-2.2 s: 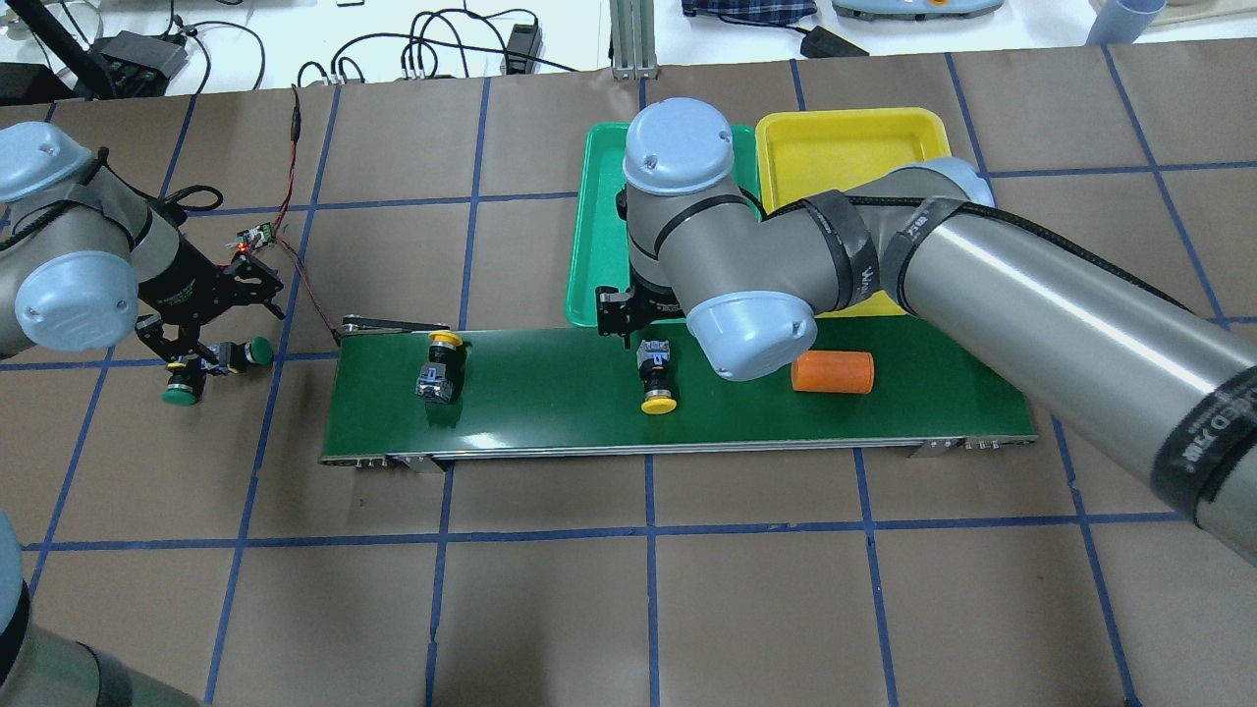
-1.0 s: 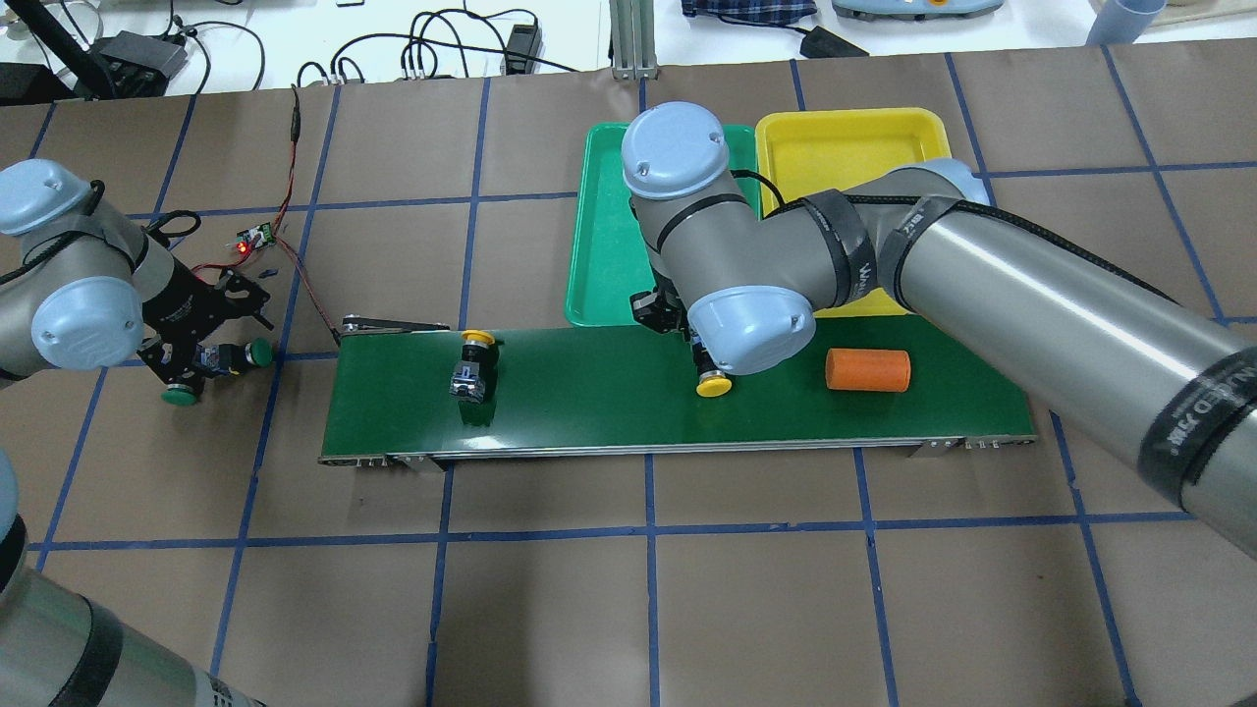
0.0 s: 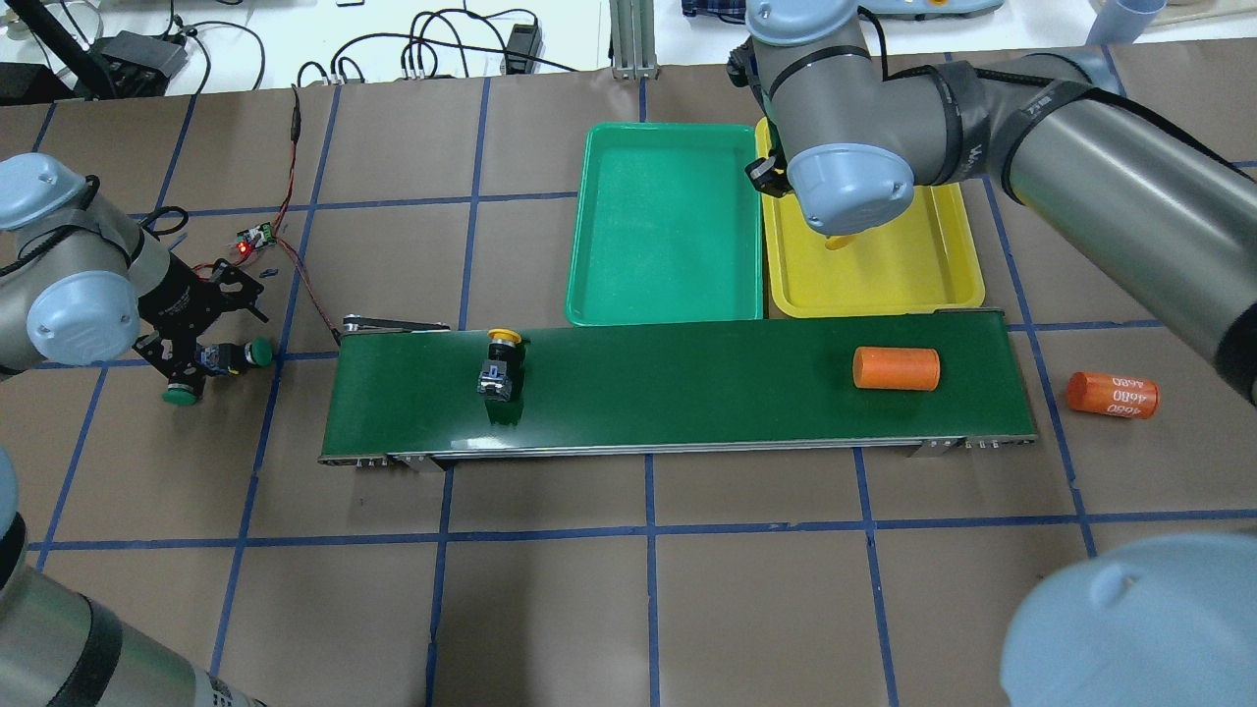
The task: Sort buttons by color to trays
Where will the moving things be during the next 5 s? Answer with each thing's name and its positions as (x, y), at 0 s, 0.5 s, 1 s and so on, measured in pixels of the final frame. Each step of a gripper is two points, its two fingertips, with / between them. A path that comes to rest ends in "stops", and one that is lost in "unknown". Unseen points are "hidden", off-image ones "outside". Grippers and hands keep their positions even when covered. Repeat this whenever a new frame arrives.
yellow push button: (827, 214) hidden hidden (848, 238) (848, 238) hidden hidden hidden hidden (848, 238) (848, 238)
yellow push button: (499, 365) (513, 365) (527, 365) (540, 363) (551, 363) (567, 363) (581, 361) (596, 361) (613, 360) (626, 361) (639, 357)
green push button: (238, 355) (239, 355) (240, 355) (240, 355) (238, 350) (234, 338) (230, 324) (266, 315) (341, 333) (366, 369) (373, 372)
plain orange cylinder: (896, 367) (910, 367) (925, 367) (940, 367) (952, 367) (968, 366) (981, 365) (990, 365) hidden hidden hidden
robot's left gripper: (214, 370)/(263, 320) (217, 374)/(264, 324) (212, 373)/(259, 322) (216, 378)/(263, 327) (225, 376)/(262, 337) (228, 357)/(252, 335) (213, 326)/(242, 309) (261, 297)/(293, 290) (334, 320)/(365, 320) (355, 357)/(384, 361) (348, 356)/(391, 363)
robot's right gripper: (799, 191)/(824, 178) (826, 191)/(849, 178) (799, 203)/(853, 177) (756, 194)/(821, 166) (662, 220)/(735, 201) (629, 269)/(709, 261) (610, 299)/(689, 303) (597, 311)/(674, 319) (600, 338)/(672, 345) (593, 346)/(663, 354) (616, 351)/(654, 354)

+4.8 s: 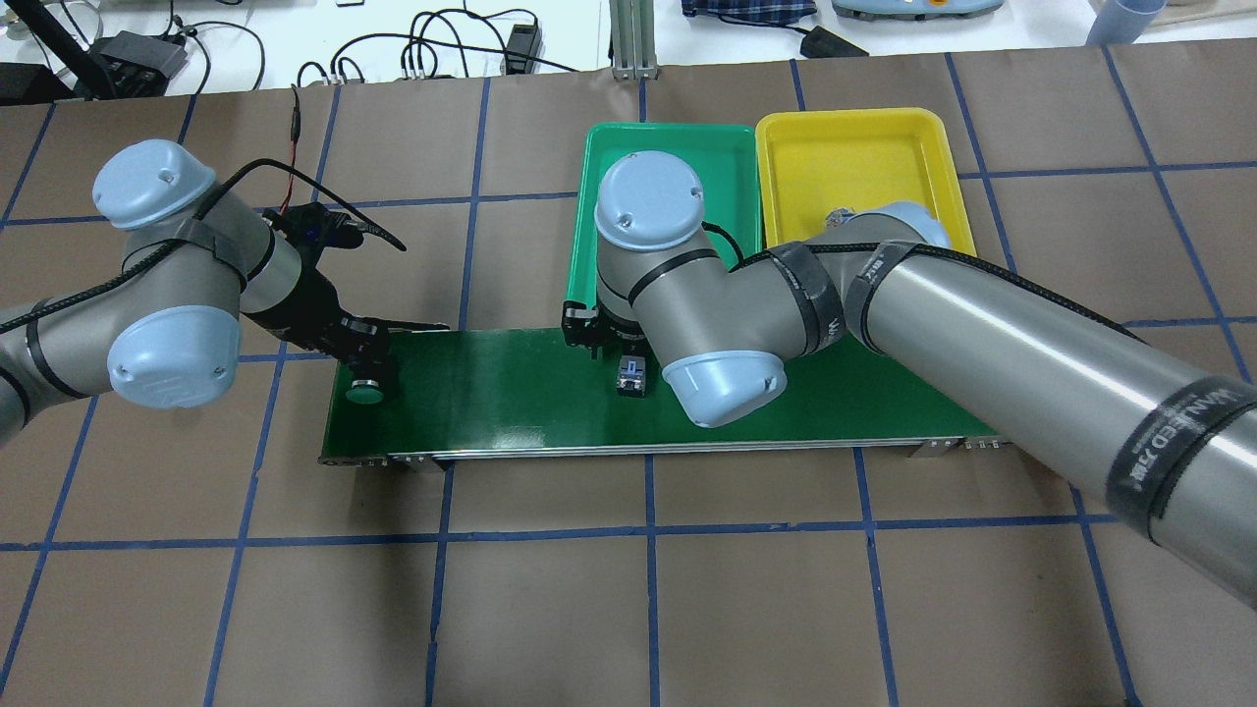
yellow push button: (632, 361) (650, 351) hidden hidden hidden (957, 212) (923, 221) (900, 237) stops
green push button: (367, 373) (383, 370) (397, 369) (410, 369) (425, 369) (441, 369) (455, 369) (469, 368) (483, 367) (498, 367) (510, 366)
green push button: hidden (185, 373) (185, 373) (185, 373) (185, 373) (184, 373) (177, 366) (176, 346) (208, 327) (304, 355) (335, 371)
robot's left gripper: (358, 361)/(386, 366) (318, 331)/(382, 342) (186, 300)/(256, 298) (147, 320)/(211, 315) (142, 336)/(205, 334) (148, 351)/(209, 350) (179, 356)/(201, 355) (177, 329)/(200, 330) (216, 303)/(240, 305) (309, 330)/(334, 332) (338, 351)/(362, 352)
robot's right gripper: (601, 350)/(658, 356) (638, 339)/(664, 339) (671, 292)/(697, 289) (813, 210)/(839, 198) (947, 201)/(971, 187) (940, 210)/(961, 199) (904, 213)/(925, 204) (880, 226)/(921, 210) (885, 206)/(949, 180) (923, 180)/(1000, 149) (954, 178)/(1041, 141)

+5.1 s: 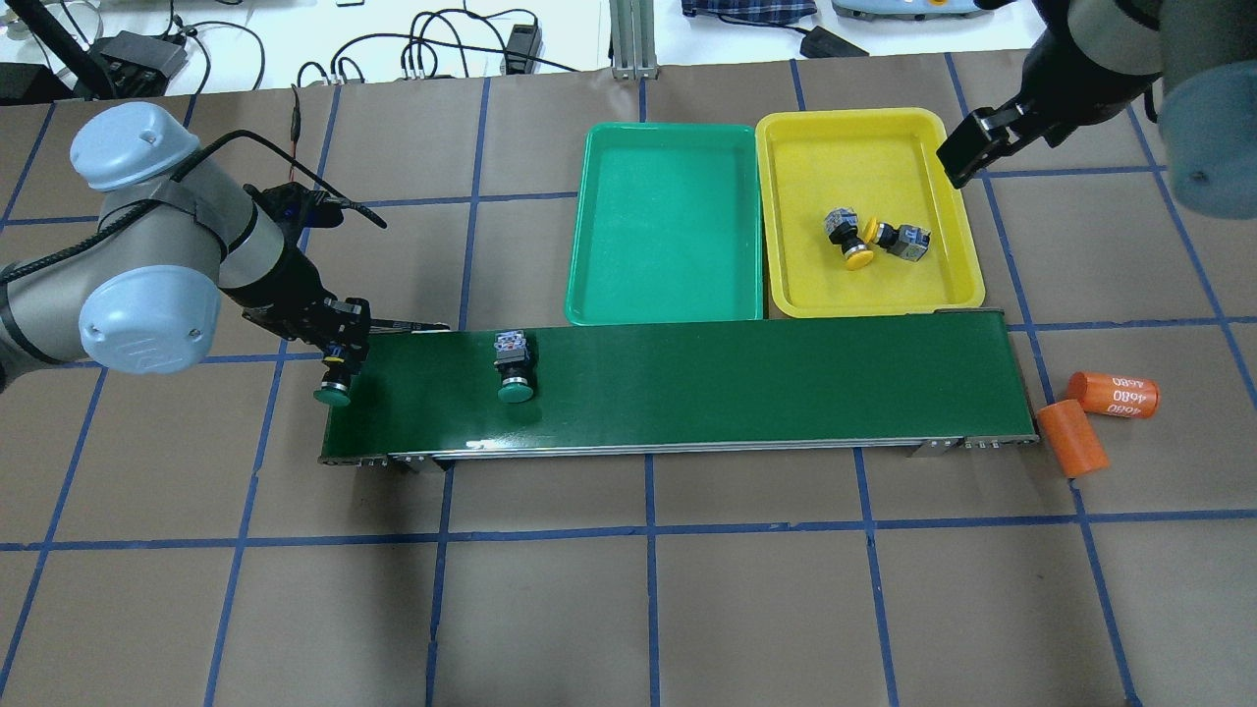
green push button: (513, 365) (527, 365) (541, 365) (554, 365) (568, 365) (582, 364) (596, 363) (609, 363) (622, 363) (636, 363) (653, 363)
green push button: (340, 373) (356, 375) (378, 373) (389, 371) (403, 371) (418, 371) (433, 371) (446, 370) (459, 370) (473, 369) (488, 369)
robot's left gripper: (340, 351)/(365, 353) (358, 355)/(381, 356) (329, 344)/(388, 345) (272, 310)/(352, 304) (195, 319)/(292, 313) (229, 356)/(327, 357) (263, 381)/(360, 385) (246, 369)/(344, 372) (242, 336)/(340, 337) (261, 346)/(358, 349) (260, 346)/(357, 349)
robot's right gripper: (954, 177)/(1043, 139) (954, 176)/(1043, 138) (960, 181)/(1053, 146) (932, 202)/(1032, 181) (894, 209)/(995, 195) (803, 231)/(903, 231) (726, 254)/(819, 258) (637, 261)/(721, 268) (617, 287)/(690, 291) (608, 311)/(679, 313) (626, 353)/(693, 349)

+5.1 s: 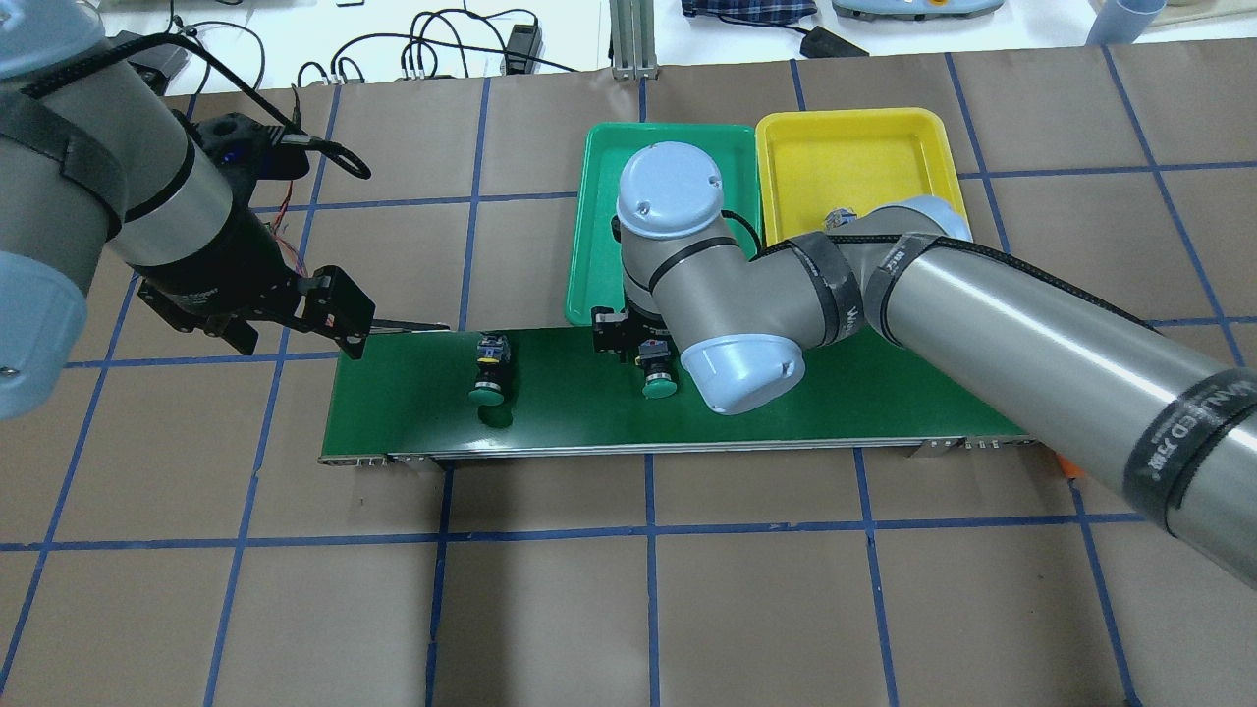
green push button: (656, 363) (674, 351) (701, 294) (731, 253) (737, 224) (713, 211) (720, 238) stops
green push button: (491, 369) (509, 369) (523, 369) (536, 368) (551, 367) (568, 367) (583, 367) (592, 374) (602, 380) (613, 385) (624, 390)
robot's right gripper: (626, 353)/(692, 348) (654, 345)/(686, 341) (685, 281)/(718, 275) (723, 222)/(757, 212) (717, 200)/(749, 191) (689, 204)/(722, 195) (647, 221)/(715, 206) (621, 314)/(694, 307) (593, 346)/(666, 346) (579, 324)/(653, 325) (594, 368)/(669, 365)

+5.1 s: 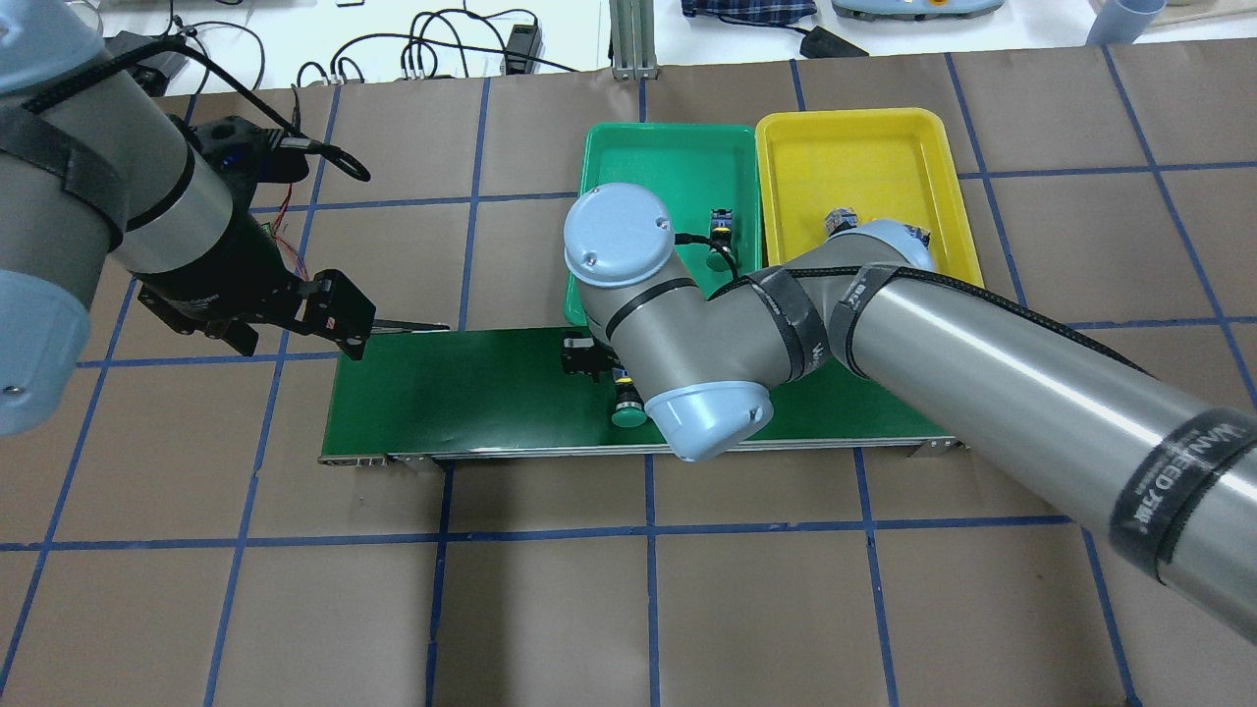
green push button: (626, 391) (644, 391) (645, 376) (659, 318) (678, 250) (679, 210) (661, 234) (654, 245) stops
robot's right gripper: (599, 372)/(674, 369) (635, 387)/(663, 385) (636, 376)/(663, 375) (628, 328)/(655, 327) (662, 245)/(690, 241) (668, 203)/(693, 197) (656, 205)/(708, 194) (677, 174)/(747, 162) (741, 153)/(824, 142) (816, 197)/(921, 186) (839, 267)/(953, 253)

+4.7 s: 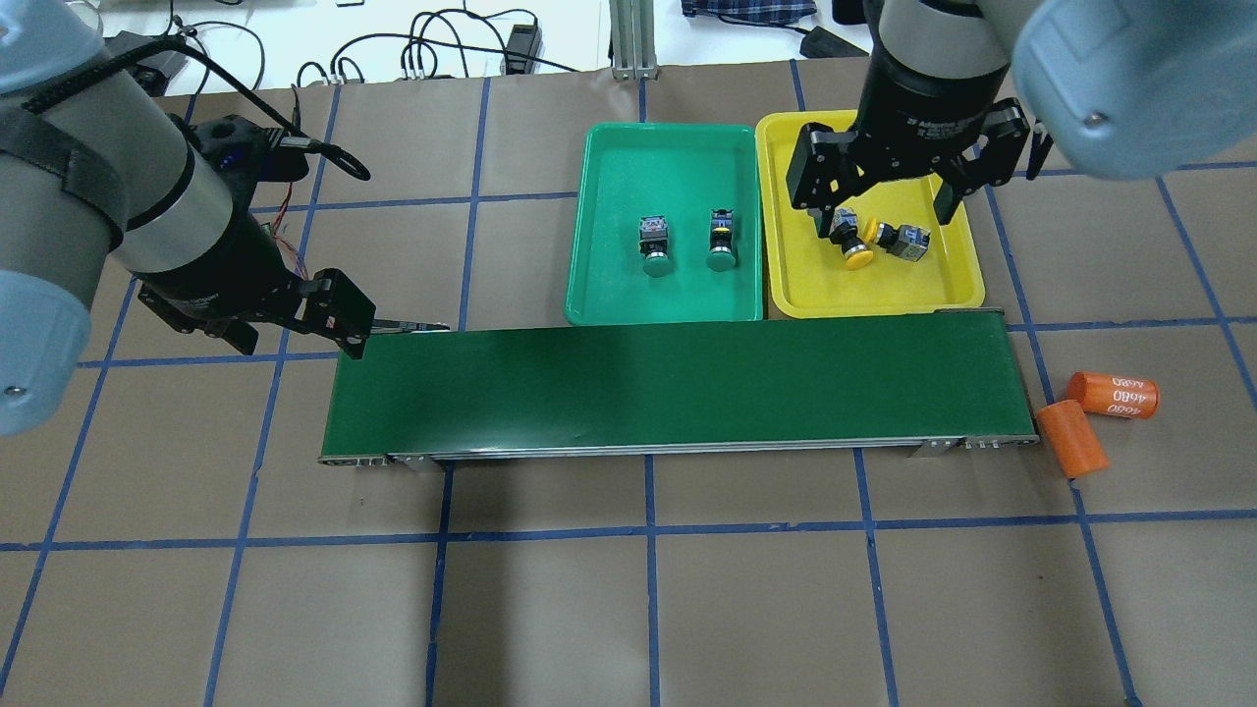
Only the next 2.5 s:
robot's right gripper: (824, 227)/(933, 216) (843, 268)/(957, 249) (843, 250)/(954, 228) stops

